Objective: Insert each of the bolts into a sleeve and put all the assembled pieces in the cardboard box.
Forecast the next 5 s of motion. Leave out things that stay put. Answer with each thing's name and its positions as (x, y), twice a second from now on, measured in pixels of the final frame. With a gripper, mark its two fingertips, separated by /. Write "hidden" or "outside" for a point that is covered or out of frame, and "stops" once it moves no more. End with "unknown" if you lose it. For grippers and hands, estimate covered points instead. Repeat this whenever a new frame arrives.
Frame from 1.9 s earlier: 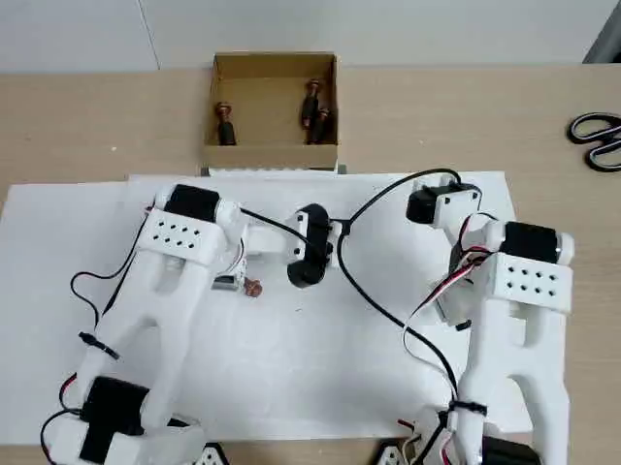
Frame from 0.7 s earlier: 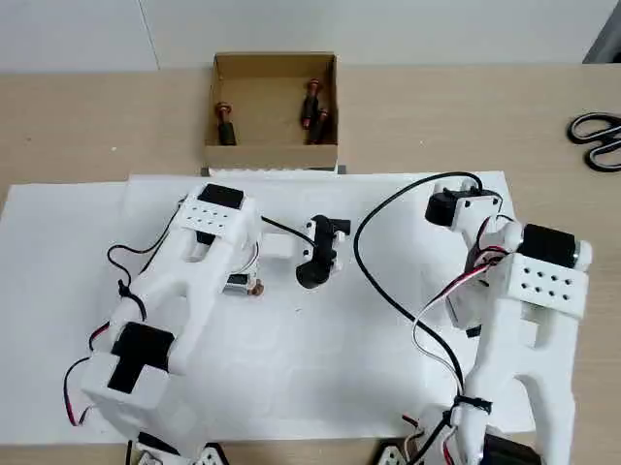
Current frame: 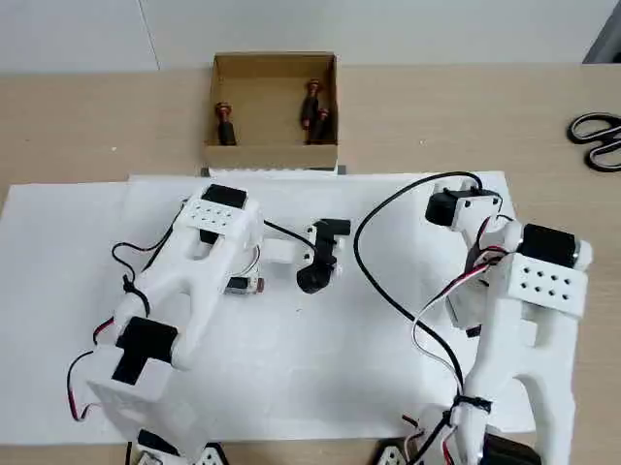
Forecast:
copper bolt: (236, 283) hidden (247, 215) (265, 220) (283, 226) (292, 231) (288, 236) (284, 241) (304, 263) (308, 263) (313, 276)
left gripper: (247, 278)/(246, 293) (249, 242)/(251, 258) (249, 201)/(261, 209) (262, 201)/(275, 206) (275, 201)/(289, 203) (280, 204)/(295, 203) (272, 213)/(291, 209) (265, 221)/(287, 215) (286, 241)/(310, 237) (289, 240)/(313, 236) (295, 254)/(319, 252)
right gripper: (450, 295)/(466, 292) (433, 300)/(448, 295) (435, 296)/(451, 294) (394, 298)/(412, 292) (353, 299)/(372, 291) (325, 301)/(346, 292) (319, 305)/(339, 295) (313, 308)/(333, 299) stops

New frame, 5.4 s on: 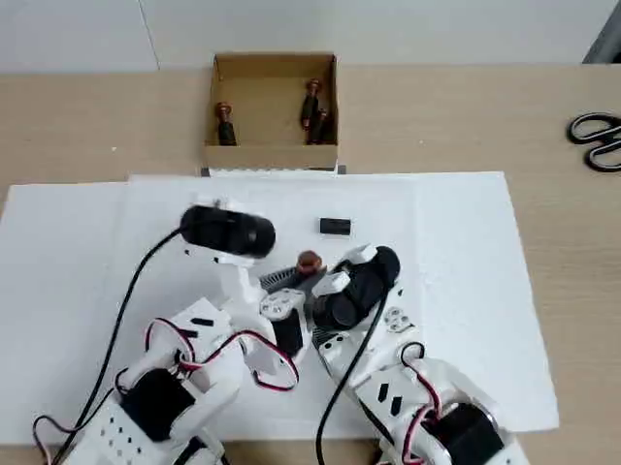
copper bolt: (318, 289) (316, 309) hidden hidden hidden hidden (347, 210) (321, 139) hidden (284, 120) (284, 120)
black sleeve: hidden hidden hidden hidden hidden hidden (348, 214) (321, 141) hidden hidden hidden
left gripper: (302, 269)/(325, 270) (302, 294)/(326, 307) (304, 293)/(334, 331) (297, 287)/(328, 327) (271, 282)/(295, 308) (245, 276)/(262, 288) (230, 272)/(243, 276) (230, 272)/(243, 276) (228, 272)/(240, 276) (222, 272)/(234, 276) (219, 272)/(230, 276)
right gripper: (313, 312)/(334, 302) (313, 320)/(333, 311) (313, 318)/(333, 308) (314, 308)/(335, 299) (329, 289)/(350, 281) (344, 269)/(365, 263) (336, 213)/(357, 207) (304, 133)/(322, 126) (288, 117)/(306, 109) (278, 125)/(299, 114) (302, 132)/(323, 120)

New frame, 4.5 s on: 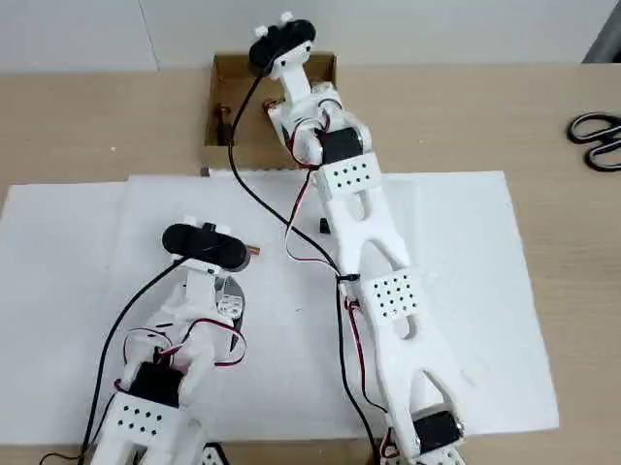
left gripper: (222, 272)/(234, 276) (219, 272)/(230, 276) (217, 272)/(228, 276) (217, 272)/(228, 276) (217, 272)/(228, 276) (217, 272)/(228, 276) (217, 272)/(228, 276) (217, 274)/(228, 278) (197, 270)/(209, 273) (194, 276)/(207, 280) (196, 283)/(209, 287)
right gripper: (278, 125)/(299, 114) (302, 132)/(323, 120) (321, 161)/(339, 145) (329, 206)/(341, 185) (328, 222)/(338, 202) (326, 228)/(335, 210) (324, 226)/(333, 210) (335, 220)/(345, 205) (364, 266)/(373, 249) (367, 277)/(375, 259) (365, 283)/(373, 266)

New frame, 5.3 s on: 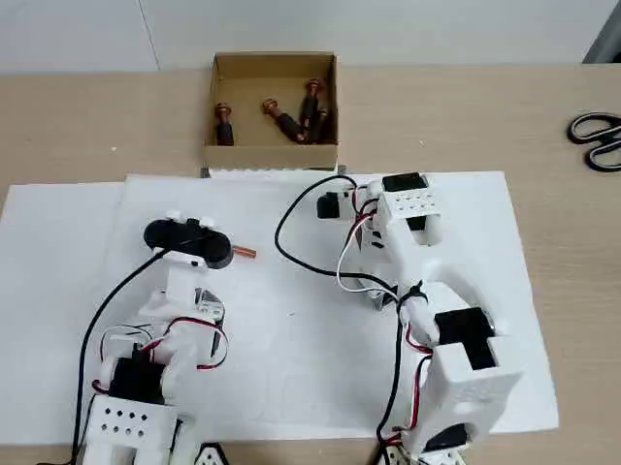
left gripper: (197, 284)/(210, 288) (197, 284)/(210, 288) (197, 284)/(210, 288) (197, 284)/(210, 288) (197, 284)/(210, 288) (197, 284)/(210, 288) (195, 271)/(208, 275) (197, 237)/(214, 240) (200, 210)/(226, 207) (195, 236)/(224, 221) (192, 250)/(211, 231)
right gripper: (366, 294)/(374, 277) (365, 294)/(373, 276) (364, 294)/(371, 277) (362, 294)/(369, 278) (361, 290)/(368, 275) (360, 285)/(367, 270) (366, 269)/(374, 255) (389, 277)/(399, 263) (403, 291)/(414, 279) (409, 295)/(421, 283) (429, 295)/(442, 285)

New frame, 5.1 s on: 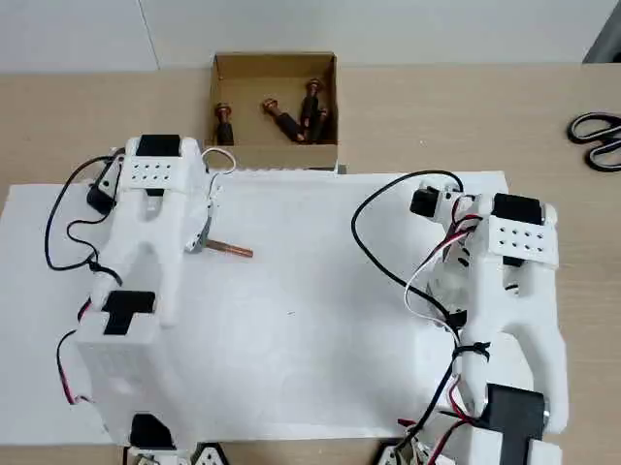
copper bolt: (221, 246) (227, 232) (230, 228) (230, 228) (230, 227) (233, 215) (240, 189) (265, 133) (307, 116) (288, 180) (258, 225)
black sleeve: hidden hidden hidden hidden hidden hidden hidden hidden (429, 285) (393, 282) (335, 289)
left gripper: (191, 252)/(208, 232) (194, 248)/(213, 218) (196, 231)/(218, 200) (207, 230)/(231, 200) (213, 232)/(233, 208) (216, 218)/(231, 201) (222, 187)/(235, 176) (253, 120)/(268, 113) (298, 100)/(316, 99) (278, 163)/(298, 161) (244, 207)/(265, 204)
right gripper: (434, 294)/(447, 285) (434, 292)/(447, 283) (434, 291)/(447, 282) (434, 291)/(447, 281) (434, 291)/(447, 281) (433, 292)/(446, 282) (430, 291)/(444, 282) (421, 284)/(439, 277) (419, 291)/(440, 287) (381, 285)/(403, 281) (322, 287)/(343, 279)

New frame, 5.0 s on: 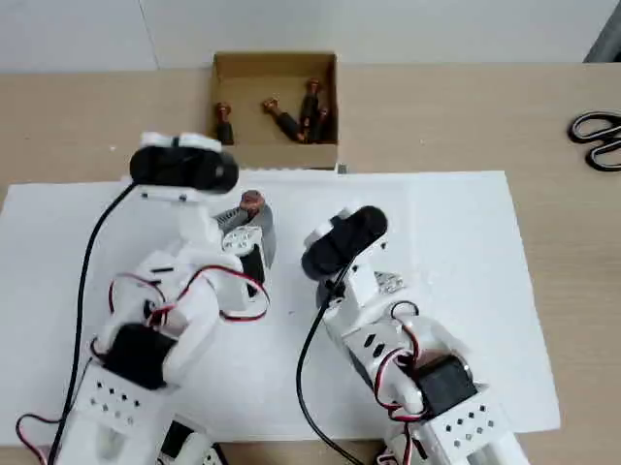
copper bolt: (258, 225) (263, 230) (278, 239) (287, 248) (287, 250) (295, 268) hidden hidden hidden hidden hidden
black sleeve: (335, 289) (314, 296) (306, 302) (308, 301) (308, 301) (310, 299) (306, 307) (309, 302) (310, 294) (322, 276) (333, 259)
left gripper: (244, 207)/(265, 204) (241, 212)/(263, 203) (259, 223)/(282, 213) (270, 229)/(293, 221) (271, 232)/(294, 225) (280, 253)/(303, 250) (277, 273)/(300, 274) (278, 272)/(310, 294) (282, 267)/(318, 297) (256, 265)/(283, 285) (230, 262)/(248, 272)
right gripper: (322, 287)/(343, 279) (303, 295)/(324, 286) (293, 303)/(315, 293) (295, 301)/(317, 291) (295, 301)/(317, 291) (298, 299)/(320, 289) (292, 305)/(314, 294) (295, 302)/(317, 292) (298, 295)/(320, 285) (309, 279)/(332, 269) (320, 262)/(343, 252)

